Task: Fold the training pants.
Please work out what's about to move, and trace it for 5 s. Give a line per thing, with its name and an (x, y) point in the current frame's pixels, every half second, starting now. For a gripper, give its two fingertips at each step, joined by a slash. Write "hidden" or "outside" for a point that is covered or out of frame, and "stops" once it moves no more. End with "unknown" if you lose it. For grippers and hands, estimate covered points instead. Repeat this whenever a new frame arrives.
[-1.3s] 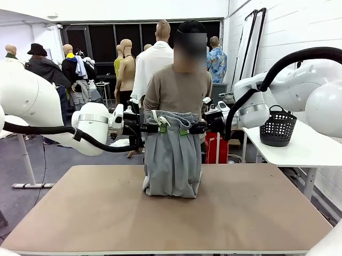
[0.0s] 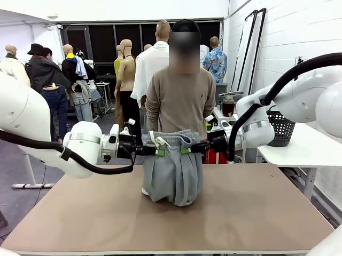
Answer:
gray training pants: (173, 169) (173, 179) (174, 182) (174, 182) (173, 182) (173, 183) (173, 186) stops
robot's left gripper: (164, 153)/(164, 153) (164, 171)/(164, 171) (165, 169)/(165, 170) (166, 168)/(166, 169) (165, 166)/(165, 168) (166, 164)/(165, 165) (165, 170)/(165, 172) (166, 172)/(166, 174) (166, 174)/(165, 176) (164, 173)/(164, 176) (156, 167)/(153, 178)
robot's right gripper: (181, 150)/(181, 150) (183, 168)/(183, 169) (184, 167)/(184, 166) (182, 166)/(182, 165) (182, 165)/(182, 164) (180, 165)/(180, 164) (180, 172)/(180, 171) (182, 174)/(181, 172) (182, 176)/(181, 174) (183, 176)/(183, 174) (194, 178)/(190, 171)

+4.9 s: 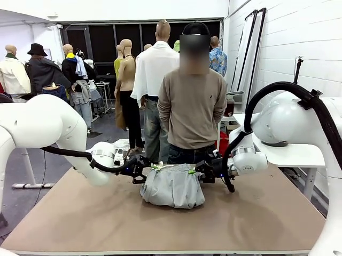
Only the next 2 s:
robot's left gripper: (157, 169)/(155, 178) (150, 163)/(145, 179) (147, 160)/(142, 177) stops
robot's right gripper: (192, 178)/(189, 172) (200, 176)/(193, 164) (203, 173)/(196, 161) stops

